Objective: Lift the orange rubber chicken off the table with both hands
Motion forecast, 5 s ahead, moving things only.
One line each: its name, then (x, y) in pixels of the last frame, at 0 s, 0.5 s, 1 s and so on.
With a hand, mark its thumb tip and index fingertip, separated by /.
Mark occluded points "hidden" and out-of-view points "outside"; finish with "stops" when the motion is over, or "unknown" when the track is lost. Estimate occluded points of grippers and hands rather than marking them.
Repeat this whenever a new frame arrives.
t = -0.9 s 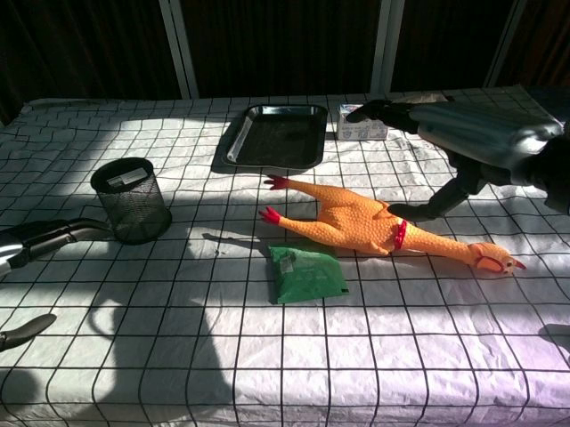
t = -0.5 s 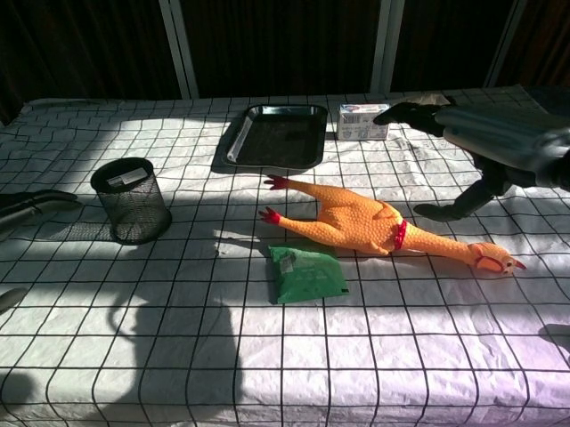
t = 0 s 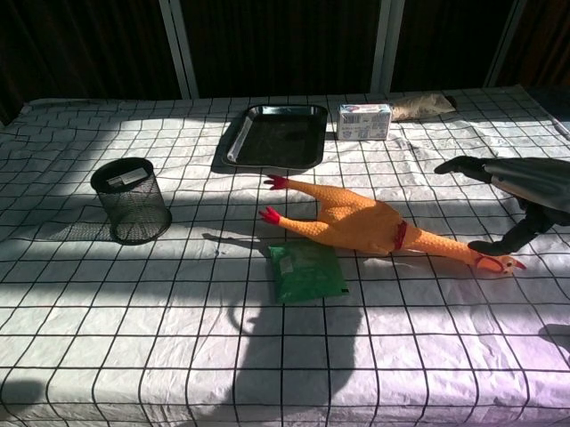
orange rubber chicken: (379, 228) (379, 228) (386, 235) (382, 224) (363, 171) (268, 150) (201, 175) (167, 180) (178, 167) (195, 168) (189, 167)
left robot hand: outside outside outside outside outside (94, 215)/(136, 111) (131, 210)/(171, 122) (161, 181)/(185, 148) (162, 171)/(182, 117) (162, 186)/(184, 91) (166, 174)/(180, 132)
right robot hand: (469, 246)/(436, 171) (433, 266)/(405, 214) (434, 265)/(431, 241) (426, 244)/(424, 221) (423, 189)/(420, 164) (332, 161)/(325, 135) (263, 168)/(258, 145) (232, 171)/(229, 149) (243, 166)/(240, 143) (254, 167)/(252, 145) (250, 164)/(250, 142)

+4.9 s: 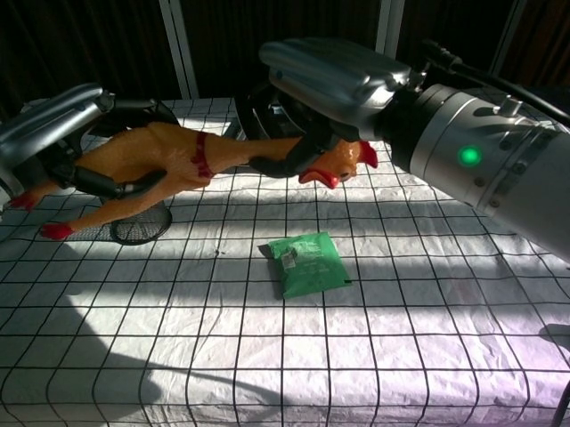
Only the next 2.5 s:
orange rubber chicken: (189, 165) (192, 172) (232, 158) (297, 105) (311, 104) (303, 133)
left robot hand: (166, 173)/(180, 131) (169, 179)/(181, 138) (135, 171)/(151, 62) outside outside outside
right robot hand: (249, 163)/(249, 141) (253, 168)/(253, 146) (284, 158)/(287, 137) (337, 109)/(341, 92) (342, 110)/(347, 94) (330, 143)/(327, 90)

